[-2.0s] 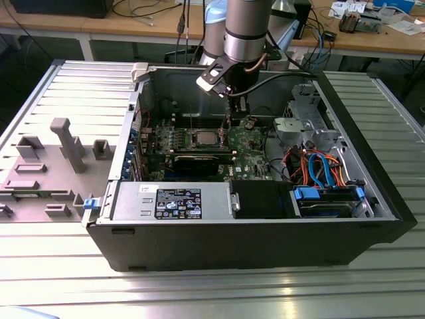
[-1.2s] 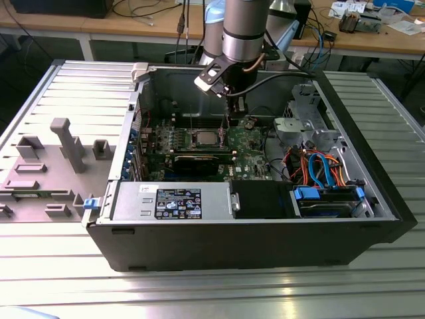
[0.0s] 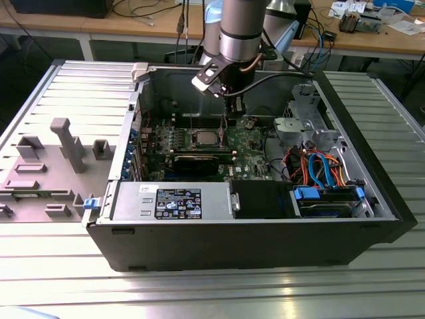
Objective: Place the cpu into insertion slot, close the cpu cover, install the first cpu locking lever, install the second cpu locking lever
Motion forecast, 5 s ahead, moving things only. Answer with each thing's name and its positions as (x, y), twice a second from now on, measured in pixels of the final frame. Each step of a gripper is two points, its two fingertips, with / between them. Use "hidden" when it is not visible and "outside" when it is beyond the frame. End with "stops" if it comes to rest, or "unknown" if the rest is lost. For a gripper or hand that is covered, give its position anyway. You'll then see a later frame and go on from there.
metal CPU socket cover: (223, 132) (222, 132) (218, 132) (208, 136) stops
gripper: (230, 125)/(230, 125) (230, 125)/(230, 125) (229, 125)/(229, 125) (229, 125)/(229, 125) (226, 125)/(226, 125) (216, 127)/(216, 127) (211, 128)/(211, 127) (206, 129)/(206, 129) (201, 130)/(201, 130) (201, 130)/(200, 130) (199, 133)/(199, 132)

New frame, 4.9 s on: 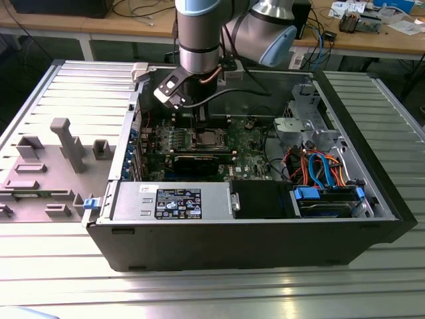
gripper: (199, 132)/(199, 132) (199, 133)/(199, 133) (197, 134)/(197, 133) (197, 135)/(197, 135) (197, 136)/(197, 136) (197, 136)/(197, 136) (198, 135)/(198, 135) (206, 135)/(206, 135) (209, 135)/(209, 135) stops

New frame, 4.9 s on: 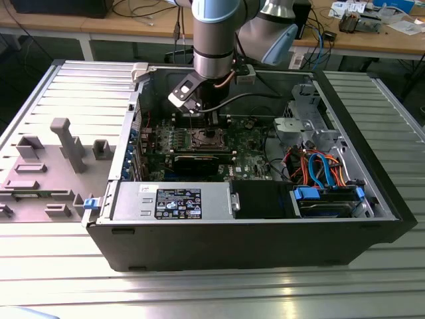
gripper: (210, 135)/(210, 135) (210, 135)/(210, 135) (210, 133)/(210, 133) (210, 130)/(210, 130) (211, 126)/(211, 125) stops

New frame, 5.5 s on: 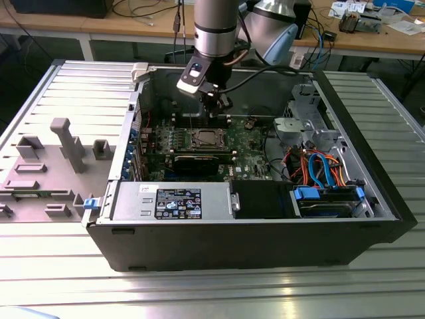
gripper: (211, 123)/(211, 123) (211, 123)/(211, 123) (211, 123)/(211, 123) (211, 123)/(211, 123) (211, 123)/(211, 122) (211, 123)/(211, 123) (211, 122)/(211, 122) (211, 121)/(211, 121) (210, 122)/(210, 122) (206, 122)/(206, 121) (201, 122)/(201, 122)

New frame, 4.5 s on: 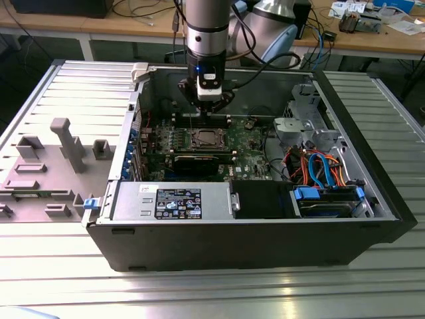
gripper: (206, 122)/(206, 121) (201, 122)/(201, 122) (197, 122)/(196, 122) (194, 122)/(194, 122) (194, 122)/(194, 122) (194, 122)/(194, 122) (194, 122)/(194, 122) (194, 122)/(194, 122) (194, 122)/(194, 122) (194, 117)/(194, 117) (194, 117)/(193, 117)

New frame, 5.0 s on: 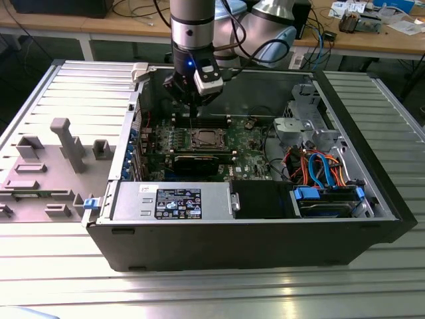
thin metal CPU locking lever: (191, 120) (191, 120) (191, 120) (191, 120) (191, 120) (191, 120) (191, 120) (191, 120) (194, 120) (201, 121) (204, 122)
gripper: (194, 117)/(193, 117) (194, 117)/(193, 117) (191, 117)/(191, 117) (184, 117)/(183, 117) (181, 116)/(181, 116) (181, 114)/(181, 114) (182, 112)/(182, 112) (185, 112)/(185, 112) (188, 112)/(188, 112) (192, 112)/(192, 112) (195, 113)/(195, 113)

